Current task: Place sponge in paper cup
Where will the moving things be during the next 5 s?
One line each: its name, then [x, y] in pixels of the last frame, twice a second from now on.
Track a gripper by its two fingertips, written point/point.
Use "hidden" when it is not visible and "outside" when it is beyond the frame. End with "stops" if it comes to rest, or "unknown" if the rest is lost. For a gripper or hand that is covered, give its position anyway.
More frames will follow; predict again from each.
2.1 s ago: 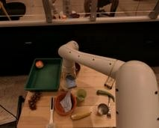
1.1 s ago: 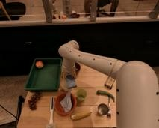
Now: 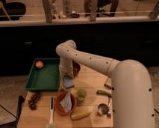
robot's right gripper: [68, 80]/[63, 80] [72, 79]/[57, 80] [73, 78]/[56, 79] [73, 77]/[56, 78] stops

